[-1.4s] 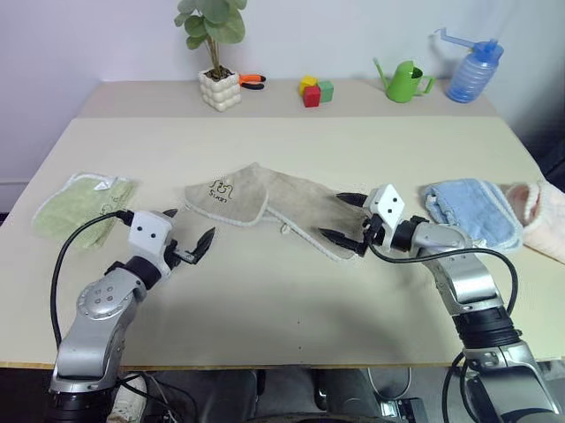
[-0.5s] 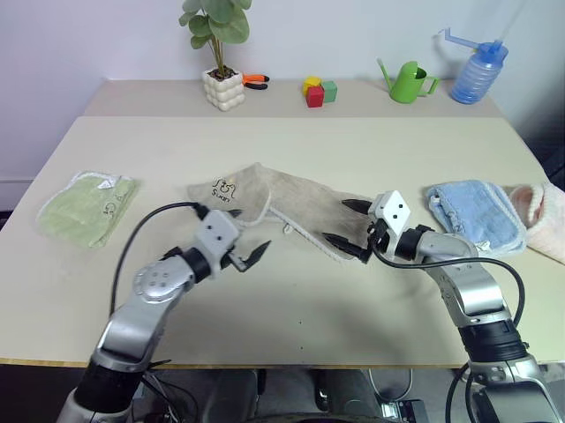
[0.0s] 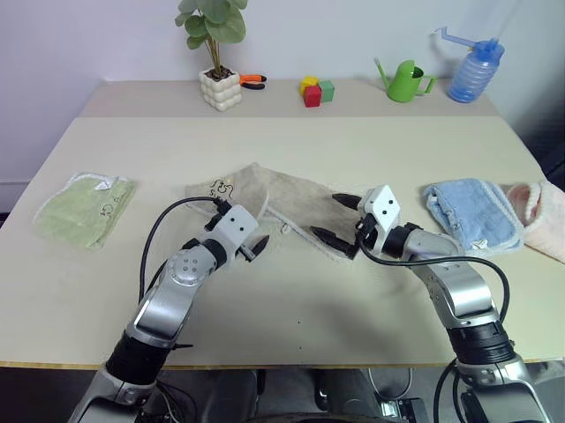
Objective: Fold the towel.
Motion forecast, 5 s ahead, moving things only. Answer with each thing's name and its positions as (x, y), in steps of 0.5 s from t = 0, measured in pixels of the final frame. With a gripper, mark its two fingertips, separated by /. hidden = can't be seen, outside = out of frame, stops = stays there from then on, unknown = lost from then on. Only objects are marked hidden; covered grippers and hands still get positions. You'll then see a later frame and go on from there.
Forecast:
beige towel: (287, 205) (291, 206) (295, 207) (298, 207) (294, 202) (290, 197) (287, 177) (283, 174) (274, 208) (271, 219) (268, 214)
left gripper: (246, 217)/(269, 235) (238, 210)/(254, 222) (231, 203)/(240, 209) (224, 197)/(228, 199) (215, 181)/(219, 182) (207, 164)/(210, 166) (190, 108)/(193, 109) (162, 162)/(165, 164) (150, 231)/(153, 233) (147, 231)/(149, 233) (155, 213)/(157, 215)
right gripper: (332, 196)/(310, 227) (336, 210)/(319, 238) (341, 224)/(328, 248) (345, 238)/(340, 249) (357, 221)/(353, 228) (368, 203)/(366, 208) (395, 146)/(395, 150) (393, 173)/(393, 176) (397, 220)/(397, 224) (390, 199)/(390, 203) (375, 181)/(375, 185)

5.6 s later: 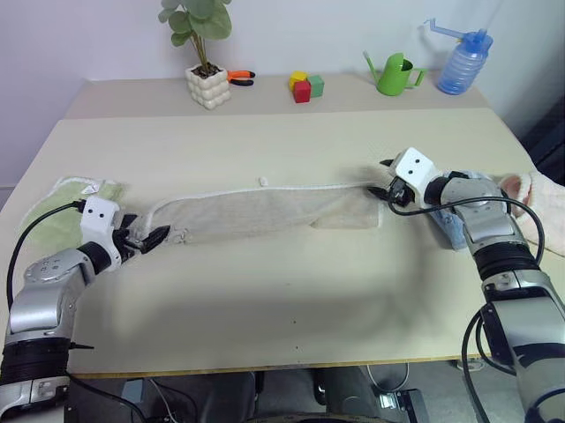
beige towel: (263, 213) (266, 213) (265, 213) (266, 212) (298, 211) (291, 213) (274, 214) stops
left gripper: (138, 215)/(170, 226) (142, 185)/(180, 199) (271, 204)/(297, 238) (257, 204)/(284, 236) (256, 207)/(283, 239) (256, 206)/(284, 237) (255, 205)/(283, 236) (240, 205)/(271, 233) (224, 219)/(256, 239) (208, 250)/(238, 251) (204, 221)/(215, 221)
right gripper: (379, 162)/(365, 188) (398, 162)/(373, 187) (350, 231)/(351, 235) (366, 208)/(366, 214) (411, 204)/(411, 209) (362, 201)/(361, 206) (310, 213)/(308, 217) (325, 188)/(322, 193) (309, 206)/(307, 209) (302, 178)/(287, 211) (290, 184)/(276, 228)

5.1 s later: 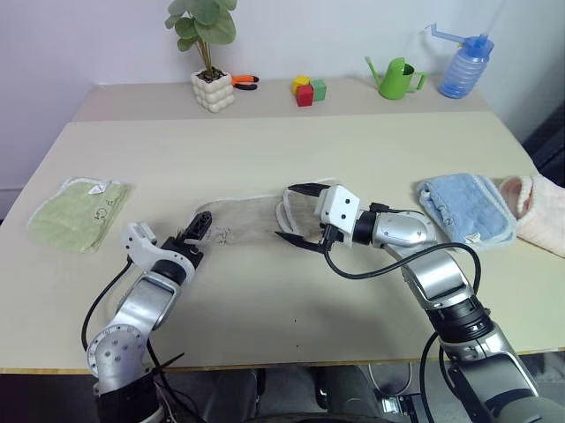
beige towel: (275, 215) (268, 215) (249, 211) (248, 210) (250, 211) (248, 214) (247, 215) (248, 215) (278, 190) (377, 164) (468, 188)
left gripper: (204, 212)/(210, 212) (191, 219)/(195, 219) (221, 208)/(224, 211) (264, 208)/(267, 211) (241, 190)/(245, 193) (221, 199)/(224, 201) (221, 200)/(225, 202) (215, 206)/(218, 208) (221, 211)/(223, 213) (242, 211)/(245, 213) (267, 215)/(270, 217)
right gripper: (287, 188)/(274, 232) (288, 189)/(272, 234) (296, 190)/(279, 233) (306, 191)/(289, 228) (315, 193)/(305, 213) (280, 192)/(277, 196) (274, 202)/(265, 213) (286, 202)/(265, 214) (311, 184)/(296, 193) (392, 159)/(390, 166) (486, 179)/(481, 186)

